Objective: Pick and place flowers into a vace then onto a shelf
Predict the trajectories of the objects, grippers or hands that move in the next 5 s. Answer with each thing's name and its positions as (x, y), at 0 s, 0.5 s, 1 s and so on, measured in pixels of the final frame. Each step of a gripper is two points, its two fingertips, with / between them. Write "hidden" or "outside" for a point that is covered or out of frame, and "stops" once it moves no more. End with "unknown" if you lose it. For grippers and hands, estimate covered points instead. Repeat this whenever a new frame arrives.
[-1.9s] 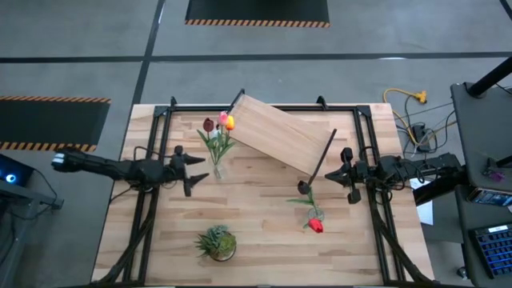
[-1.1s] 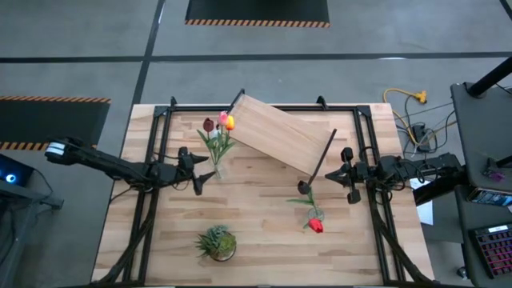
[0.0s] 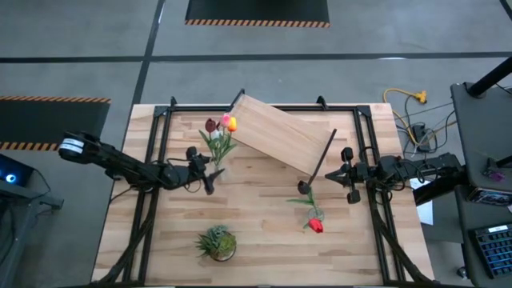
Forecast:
glass vase with four multicolored tulips: (219, 144) (221, 144) (234, 129) (231, 95) (235, 89) (241, 88) stops
robot's left gripper: (220, 158)/(225, 168) (222, 158)/(226, 165) (236, 148)/(240, 156) (231, 114)/(236, 120) (238, 108)/(244, 114) (243, 107)/(249, 113) (241, 107)/(250, 116) (235, 109)/(245, 124) (230, 149)/(232, 166) (212, 164)/(212, 172) (205, 168)/(205, 169)

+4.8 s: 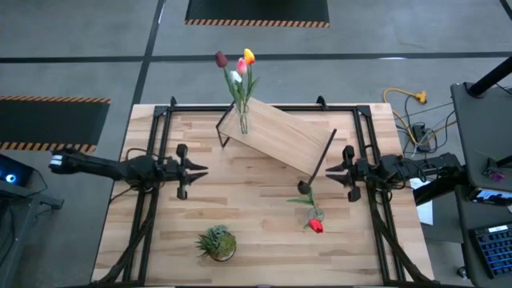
glass vase with red and black tulips: (310, 209) (310, 209) (310, 209) (310, 209) (310, 209) (308, 210) (306, 209) (305, 211) (305, 214) (305, 216) (309, 221)
robot's right gripper: (326, 175)/(325, 171) (349, 207)/(339, 193) (350, 216)/(340, 203) (334, 222)/(329, 209) (328, 225)/(325, 213) (323, 224)/(320, 212) (318, 227)/(315, 208) (308, 227)/(307, 208) (305, 227)/(303, 210) stops

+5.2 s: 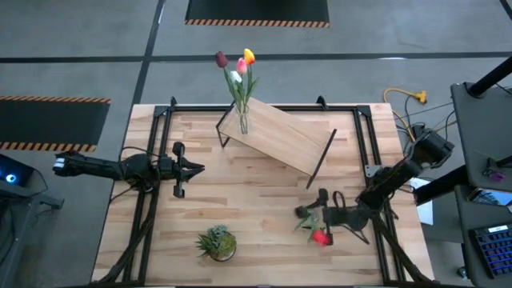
glass vase with red and black tulips: (312, 224) (318, 189) (307, 150) (303, 137) stops
robot's right gripper: (300, 225)/(299, 210) (289, 193)/(290, 177) (285, 151)/(291, 137) (287, 142)/(293, 130) (287, 142)/(294, 130) (288, 144)/(295, 129) (295, 145)/(302, 126) (315, 169)/(317, 148) (319, 176)/(323, 155) (319, 189)/(320, 168) (322, 196)/(321, 194)

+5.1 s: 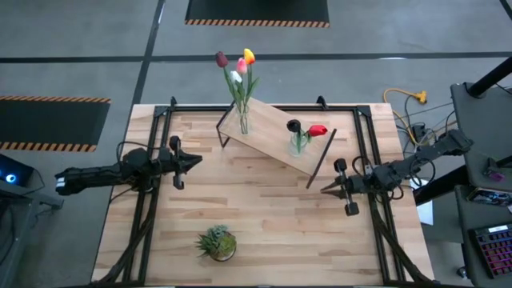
robot's right gripper: (321, 192)/(320, 192) (322, 178)/(322, 178) stops

